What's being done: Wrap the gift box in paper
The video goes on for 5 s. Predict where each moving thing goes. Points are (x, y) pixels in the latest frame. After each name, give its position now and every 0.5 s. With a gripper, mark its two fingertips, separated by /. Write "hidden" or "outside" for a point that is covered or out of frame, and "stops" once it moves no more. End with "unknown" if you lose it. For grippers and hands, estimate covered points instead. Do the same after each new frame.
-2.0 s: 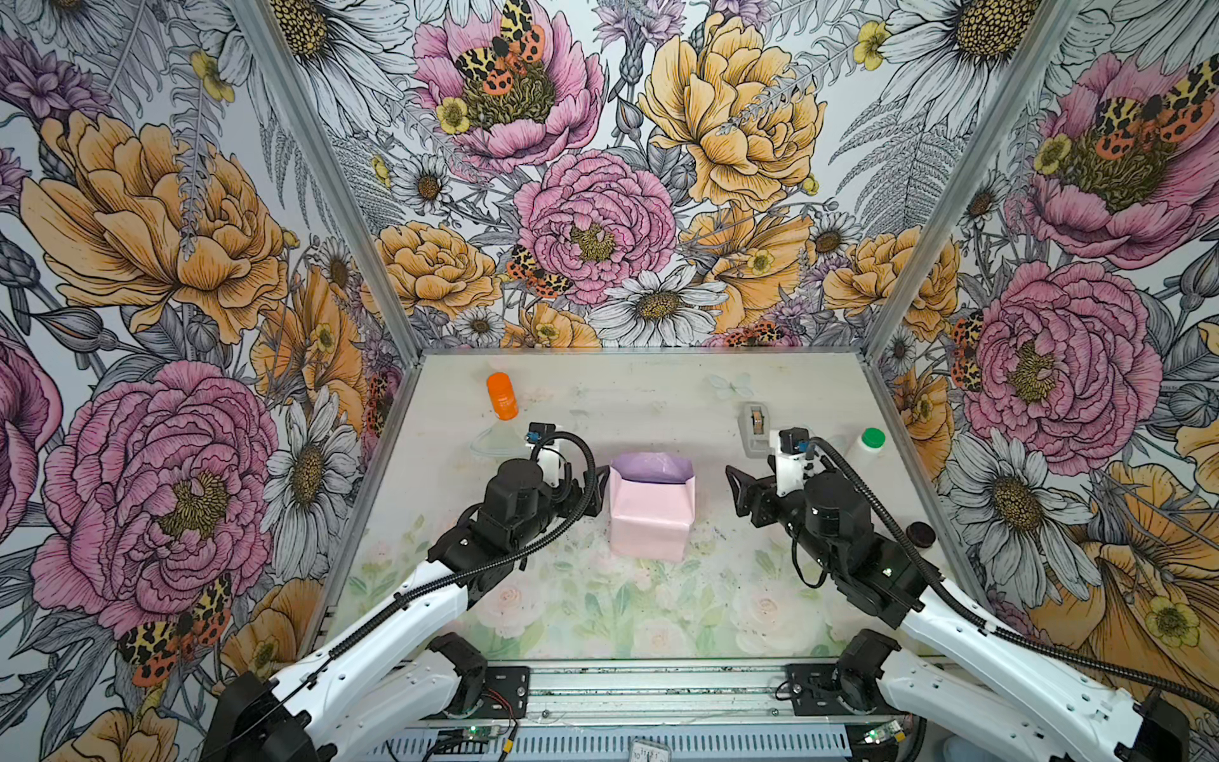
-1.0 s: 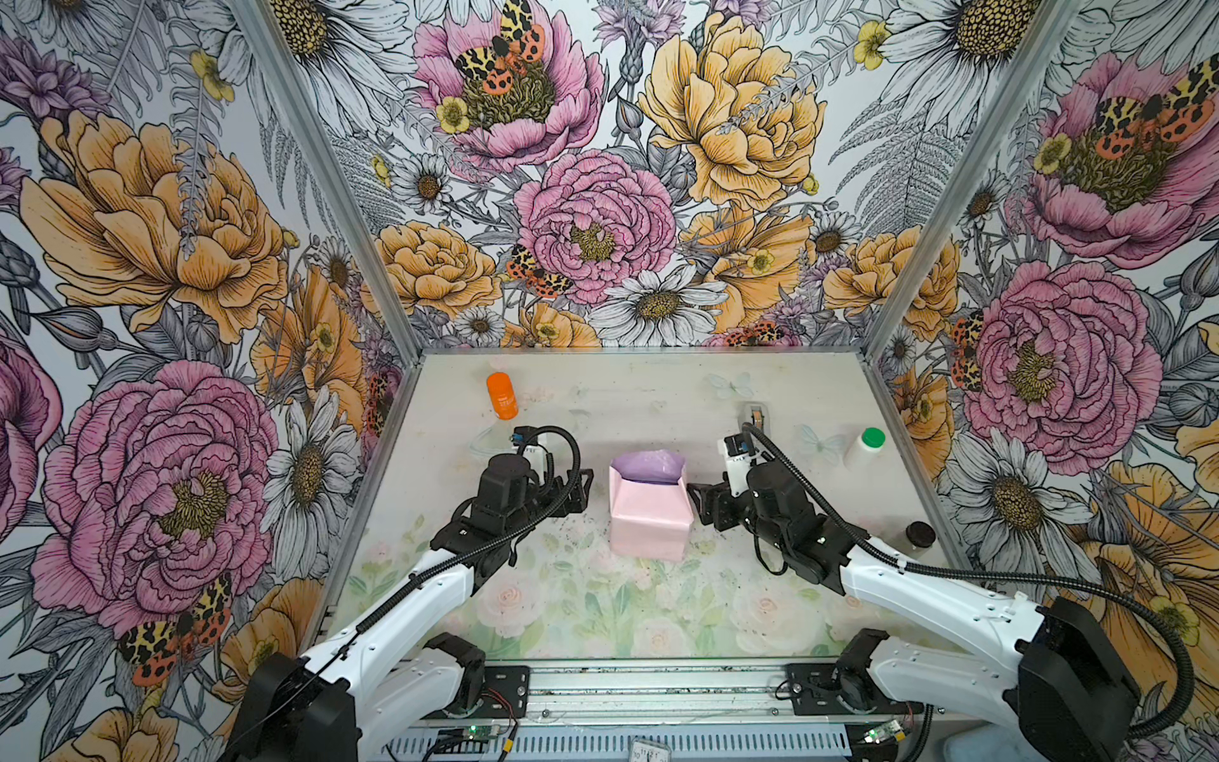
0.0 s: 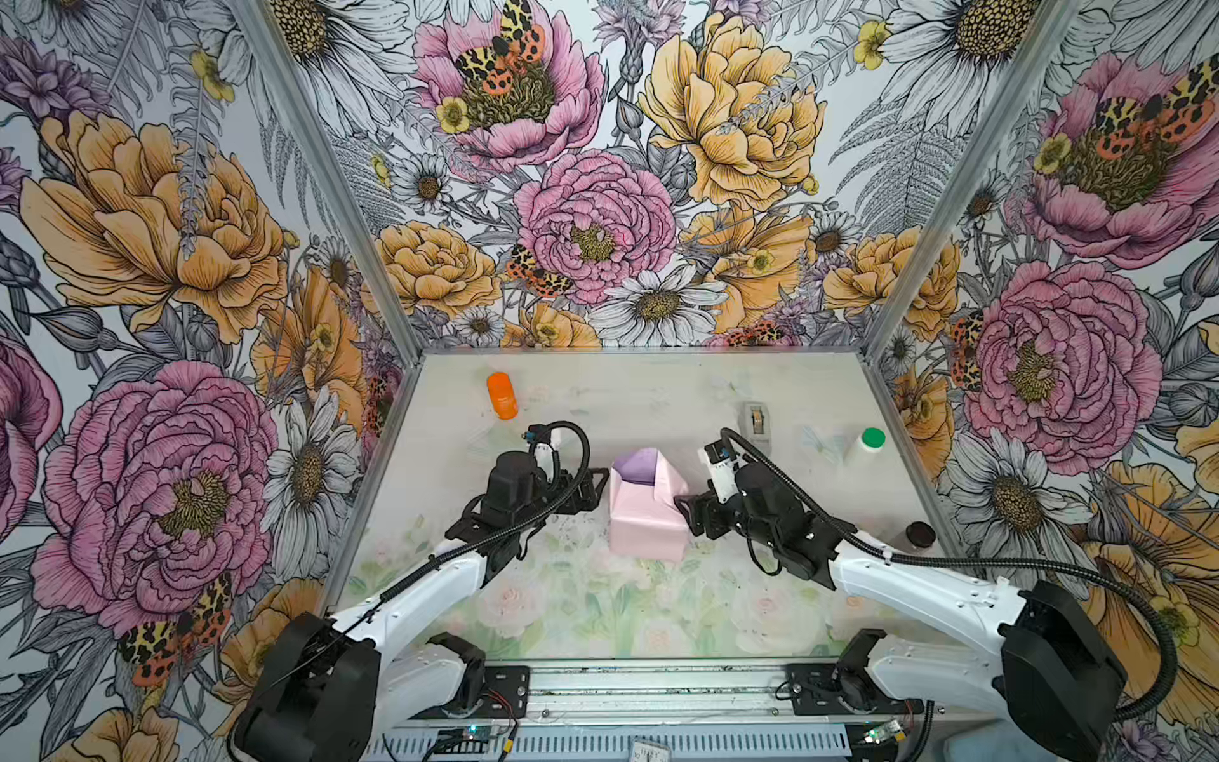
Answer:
robot's left gripper: (569, 473)/(607, 473) (593, 483)/(629, 487) (597, 482)/(633, 489) (563, 454)/(602, 459) (571, 471)/(609, 472) (590, 468)/(626, 474) (592, 474)/(627, 484) (606, 470)/(638, 489) (630, 468)/(652, 492) (642, 456)/(660, 481) (647, 455)/(661, 478)
robot's right gripper: (675, 501)/(707, 485) (675, 501)/(708, 485) (669, 503)/(701, 486) (697, 474)/(732, 462) (690, 483)/(723, 474) (678, 488)/(708, 477) (672, 494)/(702, 480) (666, 493)/(694, 479) stops

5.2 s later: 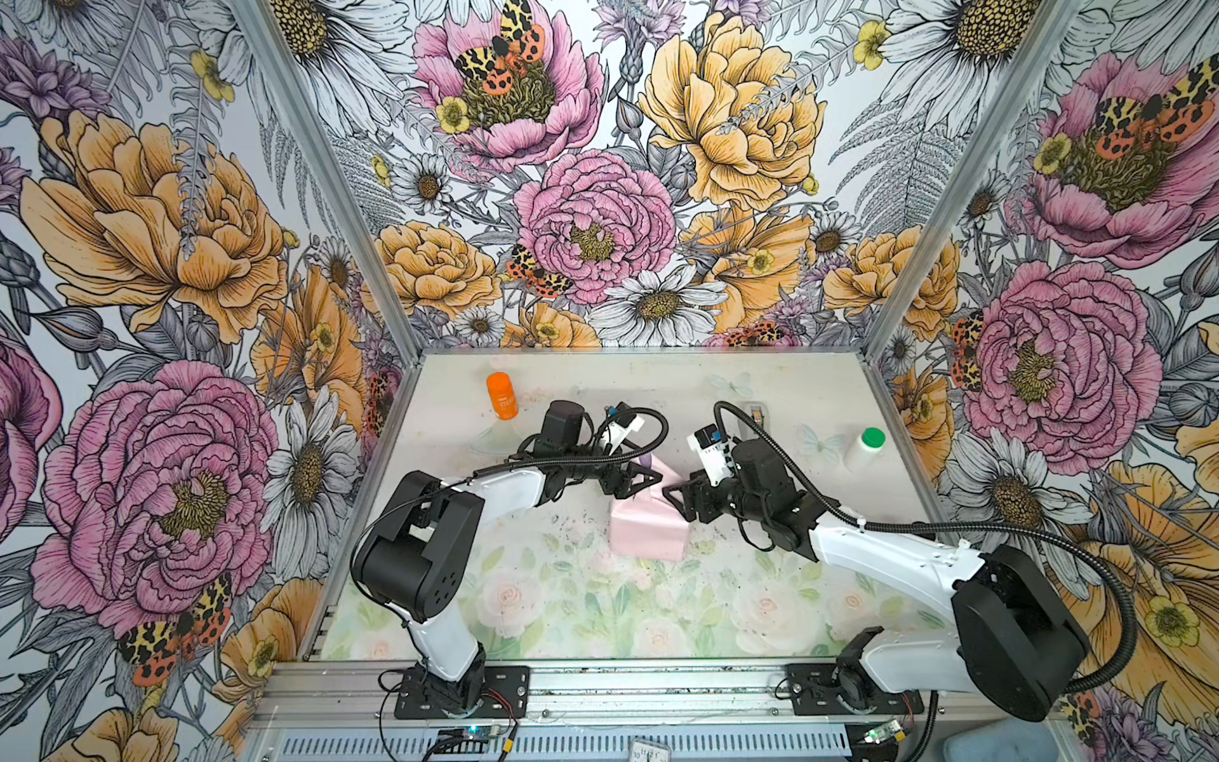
robot's left gripper: (647, 455)/(660, 478) (637, 438)/(658, 464) (588, 437)/(620, 453) (608, 455)/(634, 476) (628, 454)/(646, 477) (634, 459)/(646, 481) (637, 464)/(646, 483) (637, 465)/(646, 484) (637, 465)/(646, 485) (640, 457)/(648, 481) (653, 450)/(660, 474)
robot's right gripper: (663, 492)/(689, 478) (671, 497)/(697, 483) (670, 496)/(696, 482) (670, 496)/(696, 482) (669, 495)/(695, 481) (669, 495)/(695, 480) (669, 489)/(688, 471) (655, 488)/(663, 471) (651, 487)/(654, 477) stops

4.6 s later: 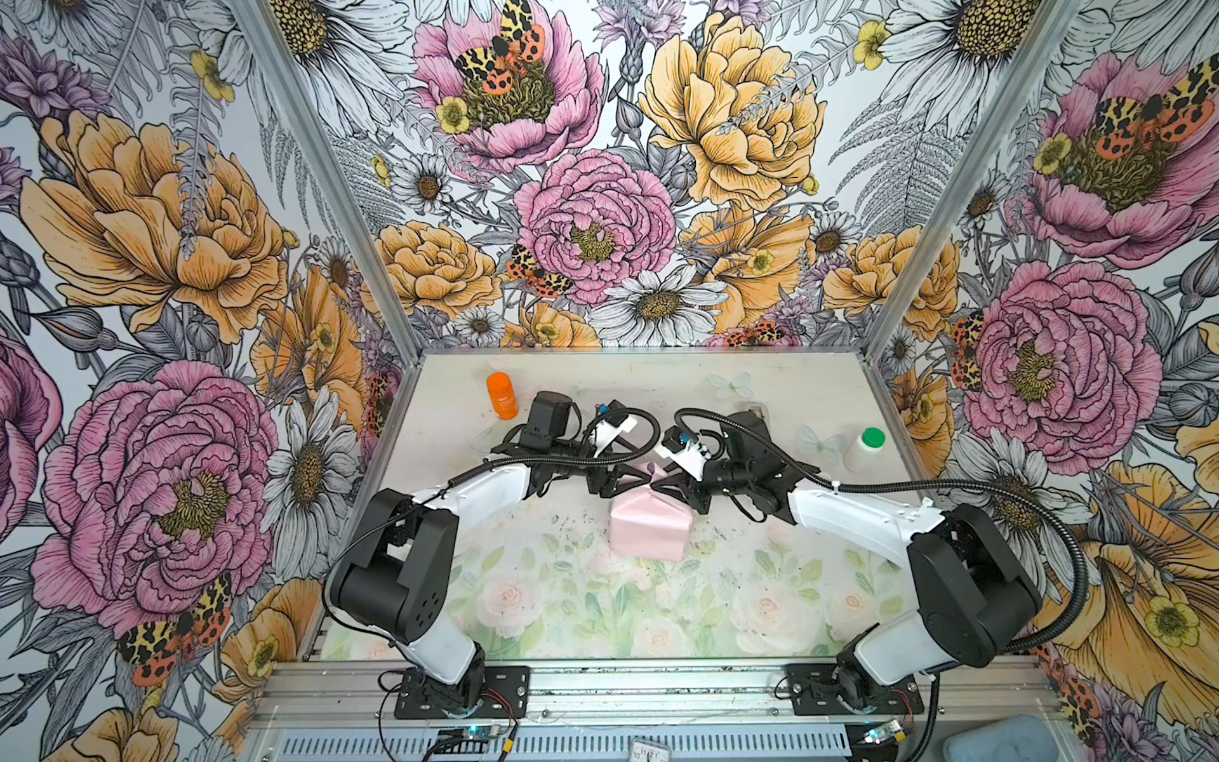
robot's right gripper: (651, 487)/(654, 478) (651, 487)/(654, 479) (651, 488)/(653, 479) (651, 488)/(654, 478) (651, 487)/(654, 478) (651, 487)/(654, 478) (654, 491)/(663, 469) (685, 499)/(703, 483) (662, 548)/(676, 540) (669, 520)/(680, 518) (671, 494)/(690, 488)

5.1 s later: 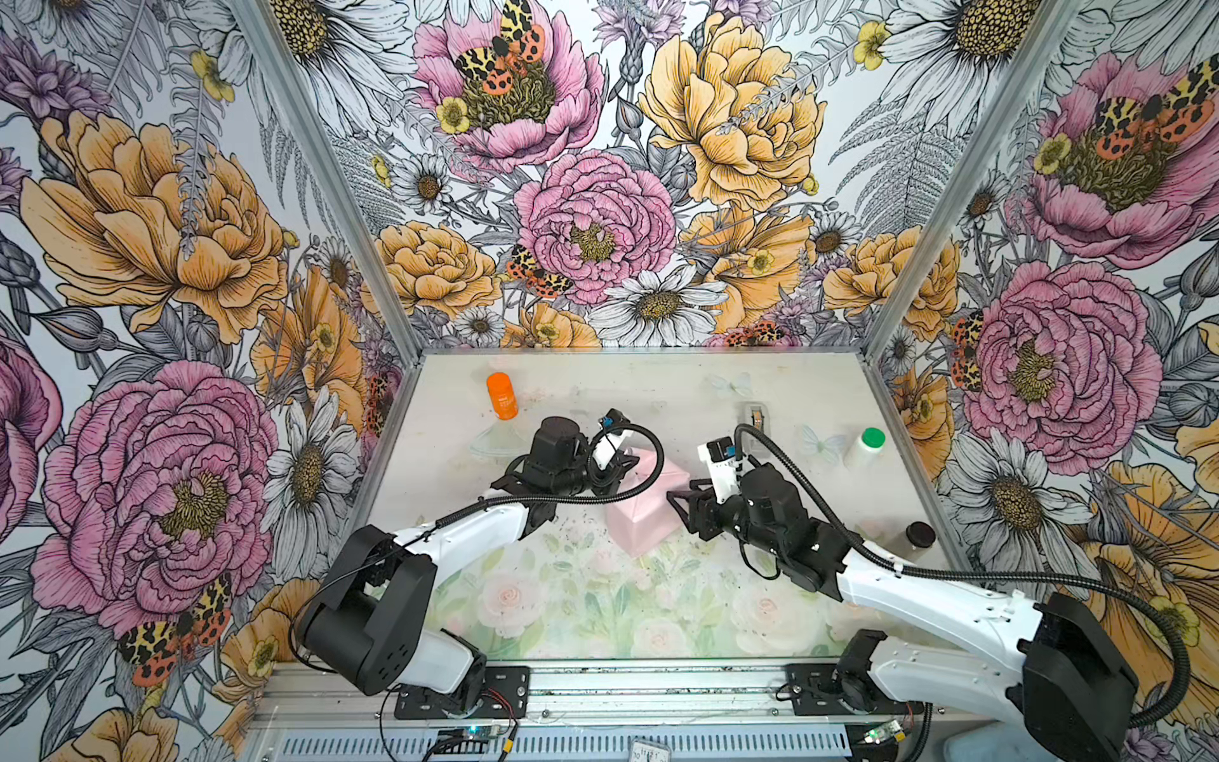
robot's left gripper: (637, 460)/(638, 461) (639, 458)/(640, 459) (640, 454)/(642, 456) (636, 450)/(645, 458) (584, 424)/(607, 433) (583, 438)/(604, 441) (615, 442)/(634, 448) (616, 444)/(635, 450) (616, 444)/(634, 450) (618, 447)/(636, 453) (626, 452)/(644, 461)
robot's right gripper: (668, 495)/(690, 485) (644, 494)/(667, 469) (633, 482)/(652, 461) (640, 482)/(652, 468) (639, 483)/(651, 470) (639, 483)/(650, 470) (639, 484)/(648, 473) (641, 487)/(652, 473) (636, 480)/(646, 467) (642, 486)/(655, 471) (662, 481)/(687, 474)

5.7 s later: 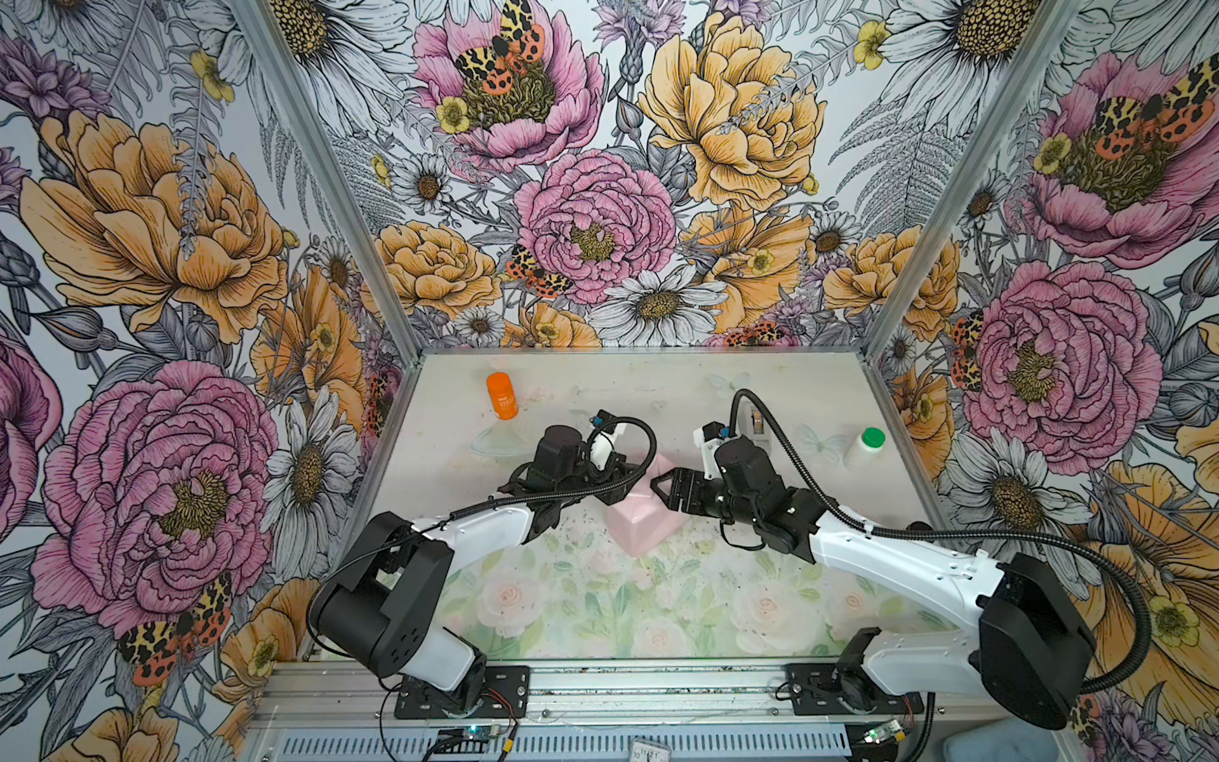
robot's left gripper: (627, 460)/(645, 472) (630, 461)/(648, 473) (626, 463)/(648, 476) (620, 464)/(645, 470) (624, 484)/(646, 486) stops
robot's right gripper: (651, 484)/(679, 489) (651, 490)/(682, 496) (656, 491)/(679, 496) (656, 490)/(675, 492) (655, 490)/(672, 490) (659, 492)/(684, 493) (657, 493)/(674, 494) (657, 492)/(673, 493) (683, 472)/(701, 473) (766, 435)/(778, 438) (759, 432)/(767, 436)

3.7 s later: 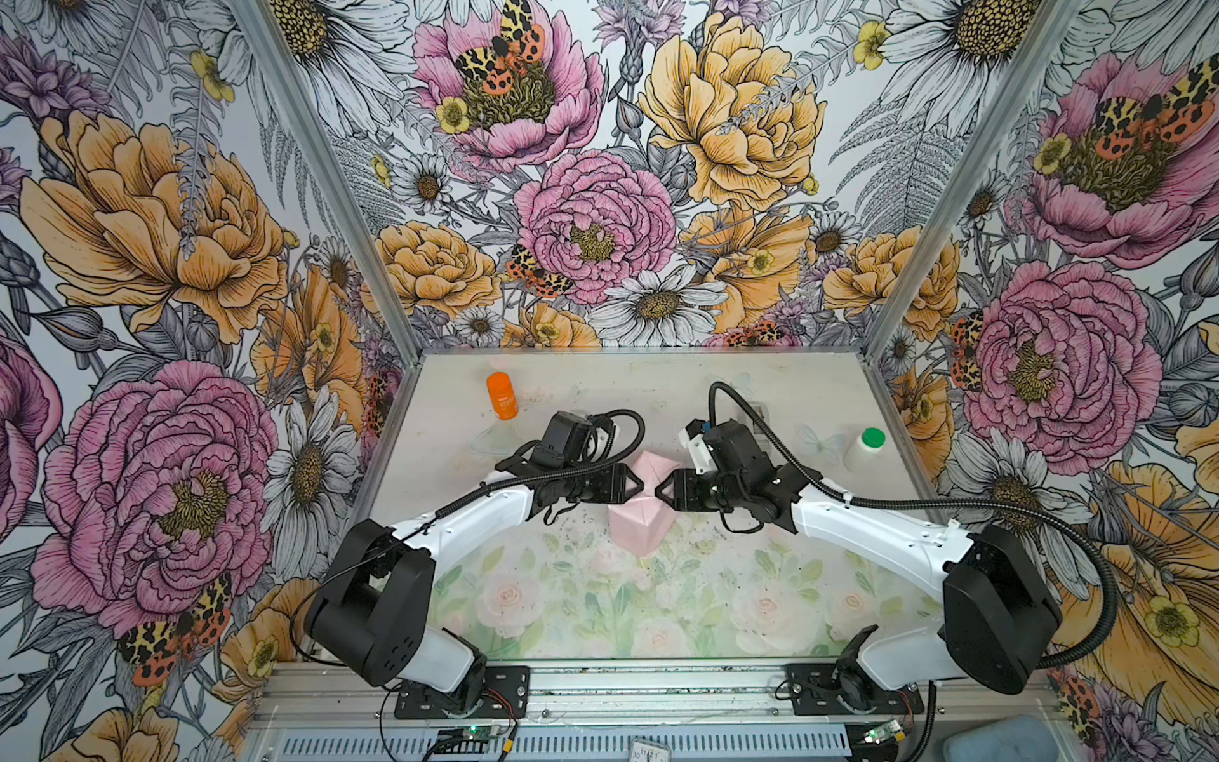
robot's right gripper: (657, 492)/(674, 493) (727, 444)/(743, 446) (768, 430)/(778, 433) (756, 432)/(763, 435) (754, 432)/(759, 434) (754, 432)/(756, 433) (755, 433)/(756, 433) (757, 432)/(758, 432) (762, 439)/(762, 440) (763, 455)/(764, 456) (759, 461)/(759, 462)

